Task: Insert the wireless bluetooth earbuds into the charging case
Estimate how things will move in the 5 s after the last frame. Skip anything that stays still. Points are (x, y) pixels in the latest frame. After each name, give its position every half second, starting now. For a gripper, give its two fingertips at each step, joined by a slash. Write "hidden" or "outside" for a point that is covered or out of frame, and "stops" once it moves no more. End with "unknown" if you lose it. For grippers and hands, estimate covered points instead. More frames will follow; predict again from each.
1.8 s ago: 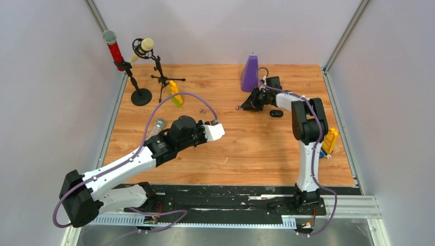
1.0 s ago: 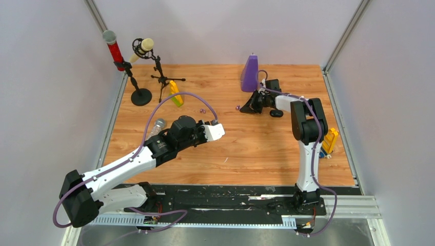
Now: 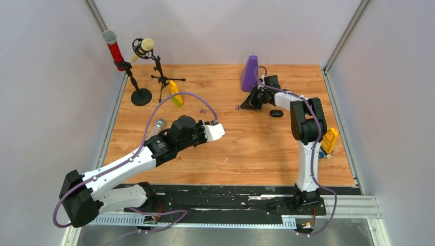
purple earbud: (237, 107) (237, 107) (236, 107) (235, 107) (235, 107) (239, 104) (241, 96) (233, 105) (228, 115) hidden hidden
robot's left gripper: (207, 128)/(208, 130) (207, 128)/(208, 130) (207, 128)/(208, 130) (207, 128)/(208, 130) (207, 128)/(208, 130) (207, 128)/(208, 130) (205, 121)/(206, 123) (207, 115)/(208, 117) (211, 116)/(212, 118) (213, 117)/(214, 118) (212, 114)/(212, 114)
robot's right gripper: (241, 106)/(242, 107) (240, 107)/(242, 108) (239, 107)/(241, 109) (238, 107)/(239, 108) (238, 106)/(239, 107) (241, 103)/(242, 104) (244, 94)/(244, 94) (237, 103)/(238, 104) (230, 114)/(230, 114) (231, 116)/(231, 116) (226, 119)/(226, 119)

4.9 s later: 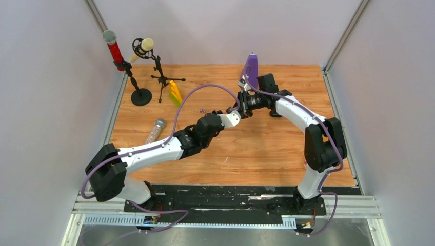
lavender charging case: hidden hidden hidden hidden hidden hidden (207, 133) (204, 141) (196, 170) (191, 186) (191, 187)
robot's left gripper: (212, 114)/(212, 115) (214, 115)/(214, 115) (214, 121)/(214, 121) (214, 121)/(214, 121) (216, 128)/(216, 128) (218, 128)/(219, 129) (215, 120)/(218, 125) (205, 113)/(210, 123) (202, 124)/(207, 133) (190, 128)/(193, 145) (190, 161)/(186, 179)
robot's right gripper: (227, 118)/(227, 118) (222, 121)/(222, 121) (223, 121)/(224, 121) (230, 121)/(231, 121) (238, 116)/(239, 117) (240, 116)/(240, 116) (240, 115)/(241, 116) (240, 114)/(241, 114) (241, 110)/(241, 110) (241, 112)/(241, 112) (244, 115)/(245, 115)

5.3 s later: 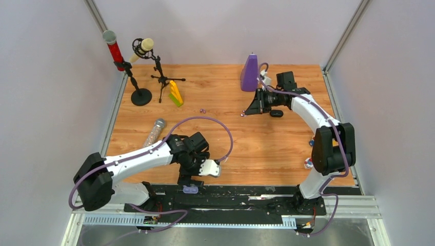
purple earbud: (243, 114) (244, 113) (245, 113) (246, 109) (247, 108) (248, 108) (248, 107) (248, 107) (250, 109) (254, 113) (251, 120)
lavender charging case: (191, 188) (191, 188) (191, 186) (192, 185) (192, 184) (192, 185) (193, 184) (193, 184) (201, 175) (214, 160) (224, 146)
robot's left gripper: (194, 167)/(189, 186) (194, 173)/(191, 190) (193, 178)/(191, 186) (199, 173)/(198, 180) (199, 167)/(197, 181) (193, 173)/(191, 186) (193, 176)/(192, 186) (193, 178)/(192, 184) (200, 173)/(199, 179) (213, 152)/(214, 156) (221, 141)/(223, 144)
robot's right gripper: (246, 113)/(246, 113) (247, 112)/(247, 112) (247, 111)/(248, 111) (249, 108)/(249, 108) (251, 106)/(252, 106) (251, 106)/(252, 106) (251, 106)/(252, 106) (251, 106)/(252, 106) (253, 105)/(253, 105) (263, 104)/(264, 103) (255, 122)/(255, 121)

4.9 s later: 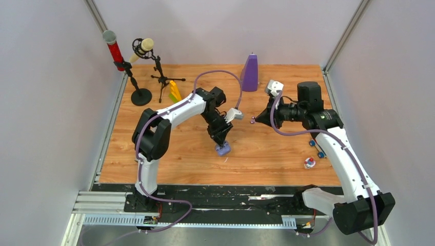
purple earbud: (253, 120) (245, 121) (238, 122) (239, 119) (242, 118) (243, 118) (243, 119) (240, 123) (230, 126) (223, 124) (221, 123)
lavender charging case: (223, 149) (227, 133) (231, 119) (222, 132) (223, 135) (223, 136) (224, 136) (224, 134) (221, 125) (218, 122) (217, 122)
robot's left gripper: (221, 143)/(222, 147) (222, 125)/(225, 128) (225, 115)/(229, 117) (218, 129)/(222, 130) (218, 131)/(226, 134) (218, 128)/(227, 131) (221, 132)/(226, 133) (220, 128)/(224, 129) (216, 116)/(221, 117) (213, 117)/(218, 117) (212, 116)/(217, 117)
robot's right gripper: (256, 119)/(256, 118) (246, 128)/(247, 127) (239, 119)/(240, 119) (243, 117)/(243, 116) (245, 115)/(246, 115) (247, 115)/(247, 115) (246, 116)/(247, 116) (244, 121)/(244, 120) (234, 125)/(234, 125) (226, 122)/(226, 122) (223, 121)/(224, 122)

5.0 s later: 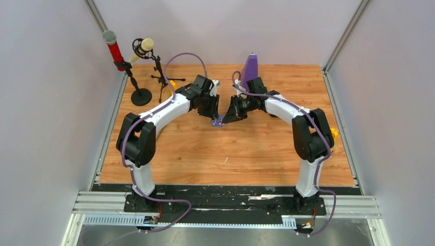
robot's left gripper: (212, 116)/(217, 117) (212, 114)/(217, 115) (212, 115)/(217, 116) (213, 116)/(217, 117) (213, 116)/(218, 117) (214, 115)/(218, 116) (216, 116)/(219, 117) (215, 115)/(219, 115) (194, 104)/(209, 106) (192, 109)/(207, 110) (198, 108)/(209, 109)
robot's right gripper: (223, 121)/(224, 122) (220, 121)/(220, 121) (219, 122)/(220, 122) (218, 122)/(219, 122) (217, 121)/(219, 122) (229, 110)/(231, 110) (228, 120)/(231, 121) (228, 120)/(231, 120) (234, 113)/(240, 109) (238, 109)/(250, 100) (238, 112)/(248, 102)

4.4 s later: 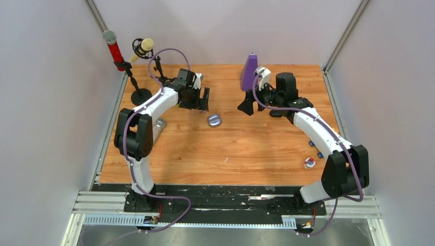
lavender charging case: (215, 121) (215, 121) (215, 121) (215, 121) (215, 121) (215, 121) (215, 121) (215, 127) (216, 133) stops
robot's left gripper: (192, 108)/(208, 110) (197, 108)/(209, 110) (202, 105)/(215, 107) (213, 108)/(220, 113) (213, 111)/(222, 117) (226, 103)/(237, 113) (216, 111)/(227, 120) (211, 125)/(221, 133) (212, 126)/(222, 138) (196, 97)/(209, 107) (187, 100)/(200, 110)

